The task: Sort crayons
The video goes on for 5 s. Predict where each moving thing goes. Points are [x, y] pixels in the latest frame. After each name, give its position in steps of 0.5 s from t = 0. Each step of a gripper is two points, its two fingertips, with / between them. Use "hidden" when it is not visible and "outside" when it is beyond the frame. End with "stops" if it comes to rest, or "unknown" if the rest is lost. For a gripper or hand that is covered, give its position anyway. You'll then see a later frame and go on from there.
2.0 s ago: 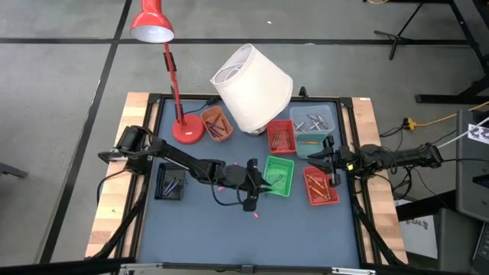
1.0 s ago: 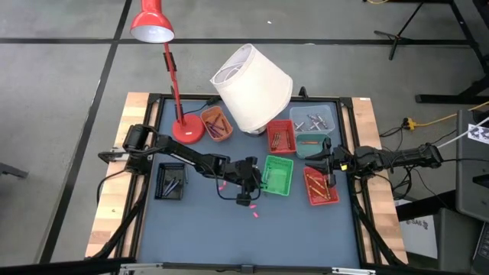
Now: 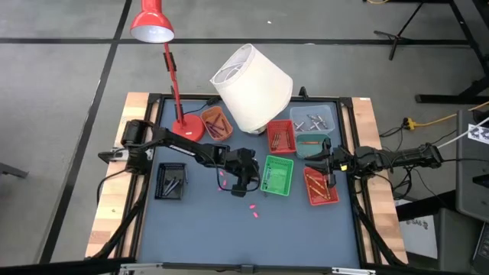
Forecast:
robot's left gripper: [259, 179]/[258, 182] [257, 183]/[256, 185] [260, 182]/[258, 187] [258, 183]/[256, 189] [256, 186]/[256, 187] [253, 194]/[253, 194] [238, 183]/[238, 183] [218, 143]/[218, 143] [209, 121]/[209, 122] [208, 119]/[211, 122] [211, 148]/[214, 150]

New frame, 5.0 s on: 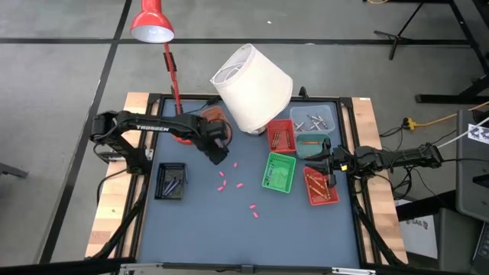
black basket: [170, 181] [170, 181] [169, 183] [166, 190] stops
blue crayon: [186, 176] [186, 176] [186, 176] hidden [186, 176] [186, 176] [186, 176] [186, 176] hidden hidden [172, 192]
robot's left gripper: [211, 148]/[214, 150] [198, 153]/[200, 157] [179, 159]/[181, 162] [176, 167]/[178, 170] [183, 166]/[186, 168] [185, 166]/[188, 168] [185, 168]/[188, 169] [185, 170]/[189, 172] [188, 171]/[189, 171] [202, 170]/[202, 170] [185, 175]/[185, 176]

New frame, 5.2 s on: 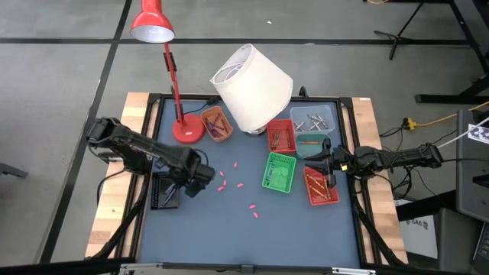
black basket: [165, 190] [165, 189] [168, 185] [170, 177] stops
robot's left gripper: [176, 181]/[176, 181] [167, 185]/[167, 185] [169, 176]/[169, 176] [172, 170]/[173, 170] [173, 172]/[176, 174] [183, 167]/[186, 169] [194, 147]/[194, 147] [212, 151]/[212, 151] [200, 155]/[200, 155] [188, 147]/[188, 147] [192, 149]/[192, 149]

